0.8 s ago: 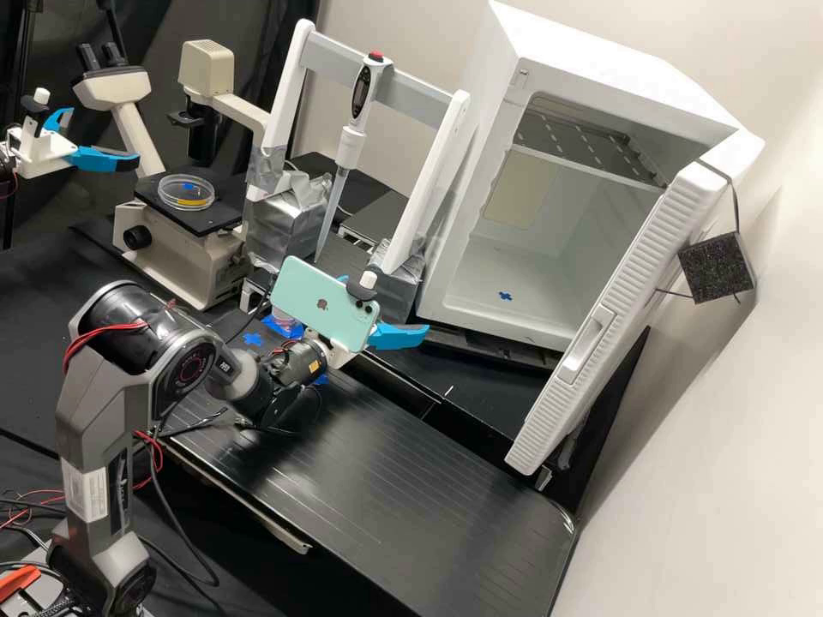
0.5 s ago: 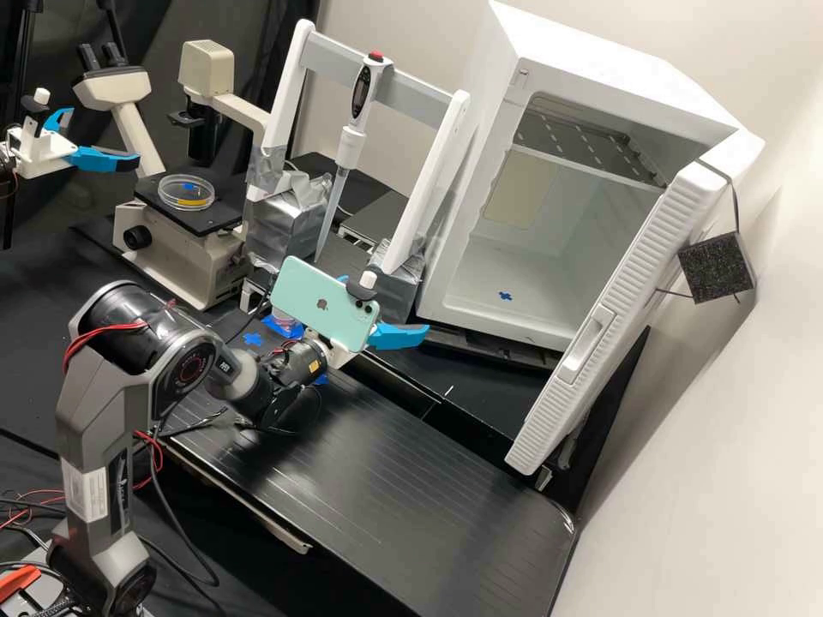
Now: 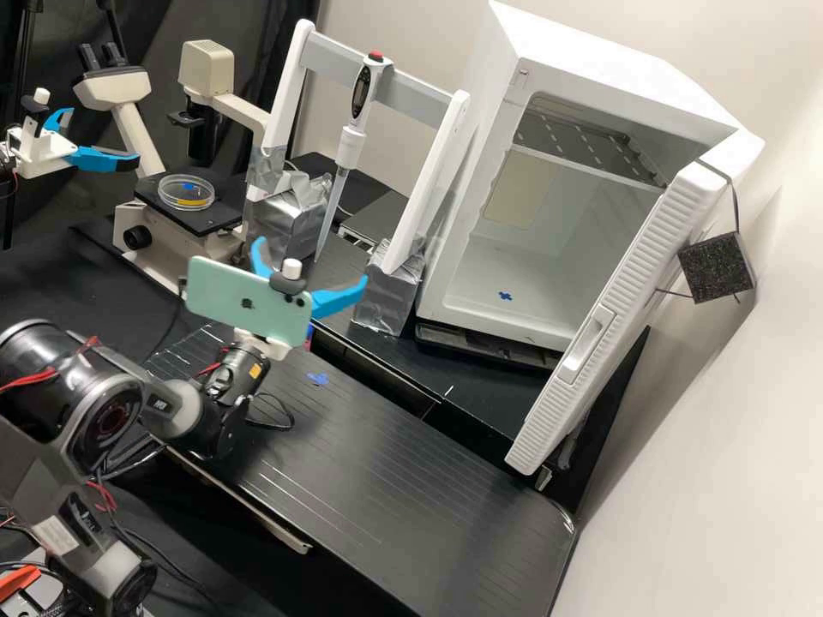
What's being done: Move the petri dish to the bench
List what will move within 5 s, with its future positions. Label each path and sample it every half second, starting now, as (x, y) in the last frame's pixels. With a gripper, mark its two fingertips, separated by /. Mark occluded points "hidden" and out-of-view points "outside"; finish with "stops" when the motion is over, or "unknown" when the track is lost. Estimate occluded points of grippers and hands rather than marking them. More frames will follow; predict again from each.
robot's right gripper: (365, 285)/(266, 245) (248, 183)/(125, 183) (210, 142)/(96, 156) (208, 145)/(103, 150) (221, 167)/(122, 166) (225, 169)/(129, 168) (246, 188)/(152, 183) (244, 186)/(150, 181) (220, 183)/(166, 181) (217, 185)/(162, 183) (210, 180)/(155, 181)

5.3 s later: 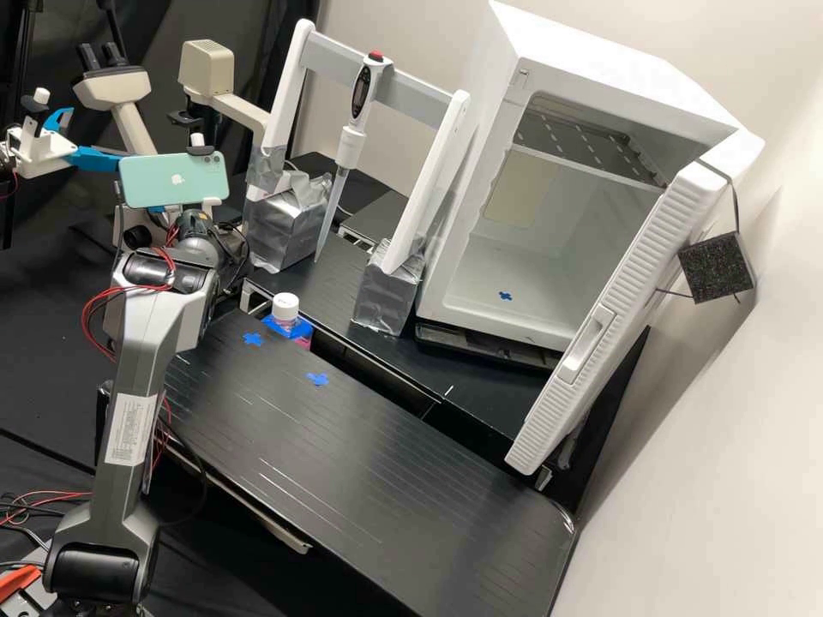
clear petri dish: hidden hidden hidden hidden (218, 289) (279, 342) (318, 373) (326, 378) (320, 374) stops
robot's right gripper: (209, 180)/(153, 180) (209, 184)/(154, 181) (215, 184)/(155, 182) (233, 229)/(168, 225) (252, 289)/(185, 282) (322, 356)/(262, 336) (357, 396)/(302, 367) (356, 397)/(300, 370) (350, 387)/(293, 362) (366, 400)/(268, 358) (358, 367)/(256, 328)

